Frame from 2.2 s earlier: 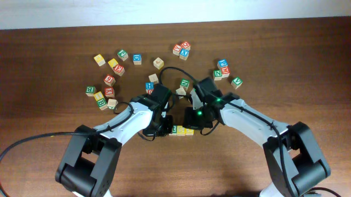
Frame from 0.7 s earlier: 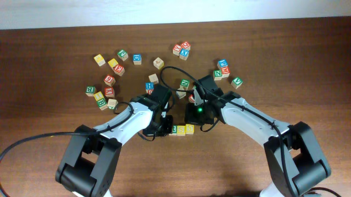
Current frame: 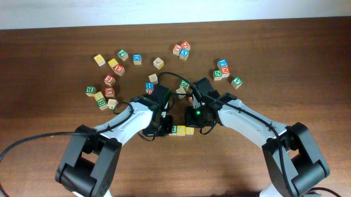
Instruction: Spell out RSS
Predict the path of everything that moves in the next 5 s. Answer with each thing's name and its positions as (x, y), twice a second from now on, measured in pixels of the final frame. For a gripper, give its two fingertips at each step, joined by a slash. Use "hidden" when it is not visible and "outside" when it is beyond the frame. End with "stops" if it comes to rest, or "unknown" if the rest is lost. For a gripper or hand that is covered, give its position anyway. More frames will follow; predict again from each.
robot's right gripper: (187, 123)/(188, 123) (187, 123)/(187, 123) (186, 123)/(187, 123) (186, 124)/(186, 124) (191, 114)/(191, 114) (209, 128)/(209, 128) (198, 133)/(198, 133) (198, 131)/(198, 131) (197, 129)/(197, 129) stops

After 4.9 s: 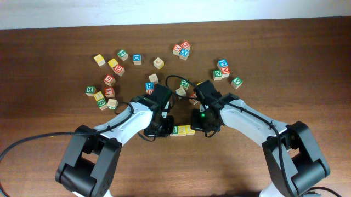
robot's left gripper: (168, 134)/(168, 134) (167, 134)/(167, 134) (167, 135)/(167, 135) (167, 135)/(167, 135) (167, 135)/(167, 135) (161, 135)/(161, 135) (149, 125)/(149, 125) (122, 126)/(152, 125) stops
robot's right gripper: (196, 128)/(196, 128) (195, 128)/(195, 128) (194, 128)/(195, 128) (194, 128)/(195, 128) (196, 130)/(196, 130) (206, 127)/(206, 127) (213, 132)/(232, 135) (236, 165)/(264, 165) (239, 169)/(266, 169) (242, 167)/(270, 168) (246, 147)/(275, 139)

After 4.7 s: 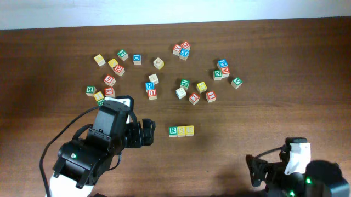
robot's left gripper: (122, 126)/(152, 125) (122, 126)/(152, 125) (122, 126)/(152, 125) (122, 126)/(152, 125) (122, 126)/(152, 125) (122, 126)/(152, 125) (122, 126)/(152, 125) (119, 133)/(149, 132) (115, 123)/(145, 128) (109, 129)/(138, 137) (103, 127)/(133, 134)
robot's right gripper: (247, 157)/(275, 155) (242, 137)/(271, 129) (238, 125)/(266, 115) (235, 123)/(263, 113) (243, 120)/(272, 116) stops

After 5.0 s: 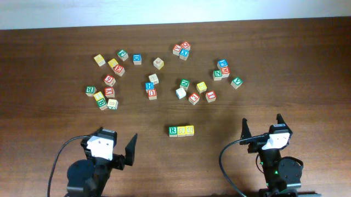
robot's left gripper: (103, 127)/(133, 134) (101, 119)/(132, 126) (97, 118)/(128, 123) (97, 124)/(126, 126) (96, 124)/(126, 126) (96, 124)/(126, 126) (95, 124)/(125, 126) (95, 124)/(125, 126) (90, 125)/(120, 125) (81, 128)/(111, 123) (81, 128)/(111, 123)

